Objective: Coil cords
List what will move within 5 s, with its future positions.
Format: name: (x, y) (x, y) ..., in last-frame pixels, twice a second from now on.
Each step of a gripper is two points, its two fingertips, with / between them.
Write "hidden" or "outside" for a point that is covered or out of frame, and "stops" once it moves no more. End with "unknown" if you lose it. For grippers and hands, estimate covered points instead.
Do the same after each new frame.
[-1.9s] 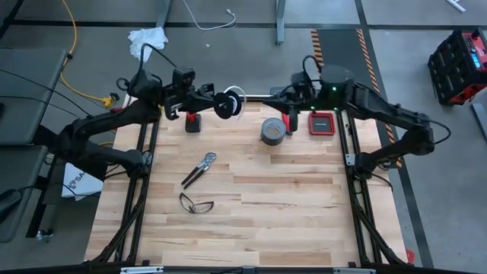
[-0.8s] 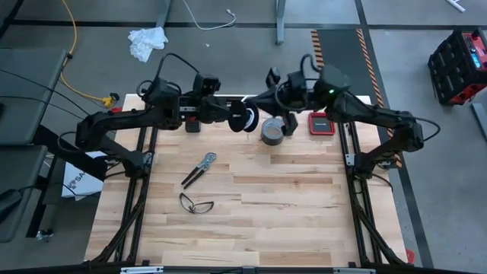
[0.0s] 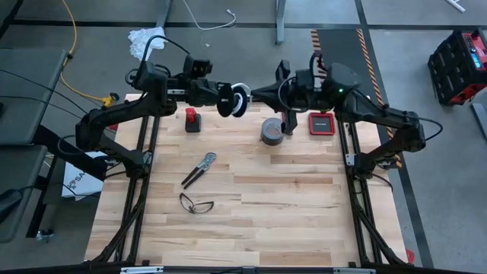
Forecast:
black cord spool: (232, 101) (234, 98) (235, 93) (235, 84) (235, 75) (235, 68) (233, 67) (223, 78) (209, 95) (197, 94) (203, 100)
white cord: (240, 97) (241, 96) (242, 96) (242, 100) (241, 104) (239, 97) (231, 99) (224, 108) (219, 118) (193, 108) (192, 113)
robot's left gripper: (223, 97)/(223, 97) (223, 96)/(223, 96) (228, 92)/(227, 92) (228, 91)/(228, 91) (224, 73)/(223, 73) (223, 58)/(223, 58) (218, 65)/(217, 65) (207, 69)/(207, 69) (195, 88)/(194, 88) (175, 86)/(175, 86) (201, 107)/(201, 107)
robot's right gripper: (251, 93)/(251, 93) (253, 97)/(255, 84) (247, 97)/(250, 84) (246, 84)/(247, 83) (237, 100)/(237, 100) (238, 100)/(238, 100) (216, 102)/(216, 102) (214, 114)/(214, 114) (216, 127)/(216, 126) (224, 119)/(225, 112) (250, 112)/(253, 103)

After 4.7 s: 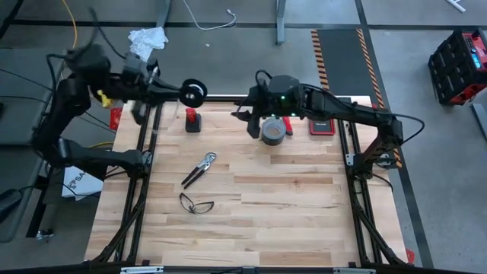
black cord spool: (193, 93) (210, 104) (228, 116) (227, 112) (232, 114) (246, 115) (257, 122) (256, 120) (255, 120) (261, 119) (269, 116)
white cord: (183, 104) (197, 119) (212, 134) (213, 131) (214, 132) (227, 132) (240, 134) (239, 135) (238, 135) (243, 140) (252, 149)
robot's left gripper: (184, 92)/(184, 93) (215, 114)/(215, 114) (221, 114)/(221, 114) (220, 107)/(220, 107) (222, 113)/(222, 113) (242, 114)/(242, 114) (251, 122)/(251, 122) (248, 120)/(248, 120) (247, 121)/(247, 121) (253, 121)/(253, 122) (235, 109)/(236, 115)
robot's right gripper: (233, 114)/(235, 105) (259, 113)/(262, 105) (268, 114)/(272, 106) (271, 111)/(274, 103) (274, 112)/(278, 104) (285, 113)/(287, 106) (282, 112)/(282, 106) (271, 118)/(271, 111) (262, 117)/(263, 112) (261, 119)/(261, 118) (279, 117)/(279, 117)

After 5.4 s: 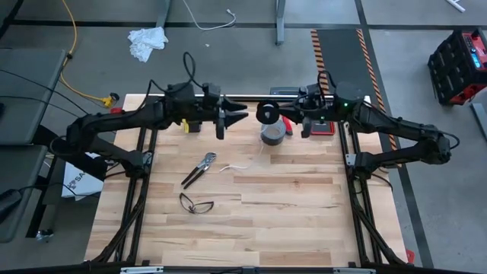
black cord spool: (268, 112) (260, 111) (257, 111) (252, 113) (244, 115) (240, 115) (239, 132) (240, 132) (240, 110) (240, 104) (239, 122)
white cord: (255, 151) (252, 149) (251, 148) (250, 148) (248, 147) (248, 145) (257, 133) (258, 140) (243, 160) (247, 152) (266, 139)
robot's left gripper: (246, 108)/(247, 114) (246, 111)/(247, 118) (248, 115)/(248, 121) (242, 122)/(242, 122) (226, 119)/(226, 119) (230, 116)/(230, 116) (231, 126)/(231, 126) (228, 137)/(228, 137) (229, 112)/(229, 112) (229, 106)/(229, 106) (228, 122)/(228, 122)
robot's right gripper: (274, 109)/(274, 109) (263, 109)/(263, 109) (263, 109)/(263, 109) (265, 116)/(265, 114) (262, 136)/(260, 128) (253, 141)/(250, 133) (266, 135)/(261, 129) (257, 116)/(254, 111) (251, 127)/(247, 121) (249, 130)/(244, 124) (272, 126)/(263, 119)

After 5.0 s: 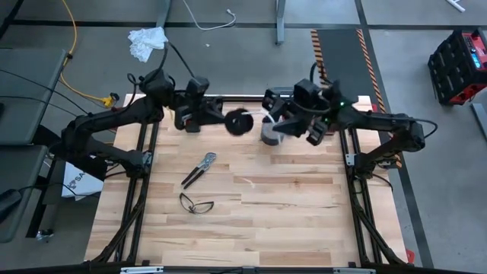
black cord spool: (239, 122) (227, 115) (226, 81) (231, 123) (238, 109) (244, 98) (240, 99) (244, 104) (248, 108) (249, 106) (248, 104)
white cord: (266, 139) (261, 128) (247, 139) (261, 182) (263, 173) (264, 162) (257, 159) stops
robot's left gripper: (228, 122)/(228, 122) (217, 116)/(217, 116) (216, 77)/(216, 77) (221, 124)/(221, 124) (231, 111)/(231, 111) (235, 102)/(235, 102) (228, 99)/(228, 99) (234, 115)/(234, 115) (238, 111)/(238, 111) (240, 113)/(240, 113) (232, 96)/(232, 100)
robot's right gripper: (272, 126)/(263, 119) (250, 119)/(245, 113) (251, 139)/(245, 133) (264, 123)/(257, 116) (272, 113)/(268, 106) (271, 119)/(272, 112) (265, 115)/(267, 107) (260, 106)/(259, 98) (256, 109)/(256, 101) (253, 104)/(253, 104) (260, 96)/(260, 96)

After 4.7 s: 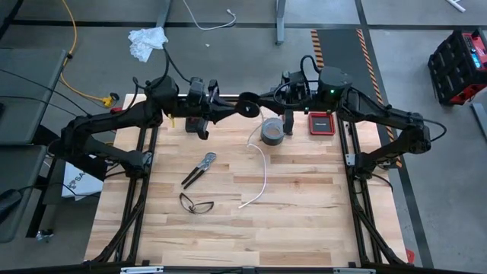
black cord spool: (249, 105) (248, 103) (247, 102) (247, 102) (245, 100) (232, 86) (228, 79) (231, 77) (232, 79) (226, 76) (218, 67)
white cord: (256, 157) (257, 156) (257, 156) (257, 156) (257, 155) (254, 150) (253, 148) (249, 148) (243, 149) (244, 147) (243, 142)
robot's left gripper: (238, 107)/(238, 108) (233, 95)/(232, 100) (239, 100)/(237, 107) (240, 103)/(240, 105) (238, 101)/(238, 101) (220, 83)/(220, 83) (220, 79)/(220, 79) (222, 73)/(222, 73) (223, 77)/(223, 77) (217, 74)/(217, 74) (206, 64)/(206, 64)
robot's right gripper: (255, 100)/(255, 100) (260, 95)/(260, 95) (255, 94)/(255, 94) (252, 96)/(252, 96) (259, 97)/(259, 93) (260, 110)/(260, 101) (246, 110)/(245, 102) (239, 112)/(239, 112) (227, 111)/(227, 111) (227, 112)/(227, 107) (228, 113)/(227, 107)

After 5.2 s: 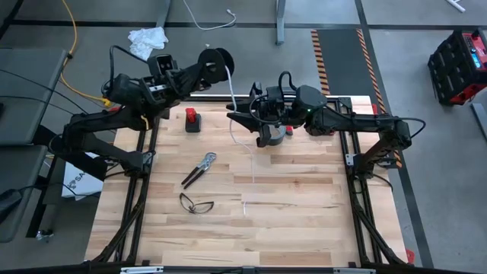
black cord spool: (216, 65) (209, 61) (209, 59) (211, 60) (214, 61) (224, 64) (242, 76) (247, 89) (250, 104) (243, 108) (229, 87)
white cord: (241, 141) (240, 138) (237, 137) (237, 136) (238, 135) (239, 135) (241, 139) (243, 140) (243, 131) (241, 123) (243, 117)
robot's left gripper: (205, 64)/(205, 64) (199, 61)/(199, 61) (199, 59)/(199, 59) (203, 60)/(203, 60) (201, 60)/(201, 60) (219, 64)/(219, 64) (232, 75)/(232, 75) (240, 85)/(240, 85) (240, 101)/(240, 101) (236, 107)/(236, 107) (222, 88)/(222, 88)
robot's right gripper: (227, 114)/(227, 107) (233, 112)/(232, 105) (232, 111)/(232, 105) (230, 112)/(230, 106) (231, 109)/(230, 105) (230, 111)/(230, 111) (232, 101)/(232, 101) (232, 97)/(232, 97) (234, 80)/(234, 80) (240, 75)/(240, 75) (247, 71)/(247, 71)

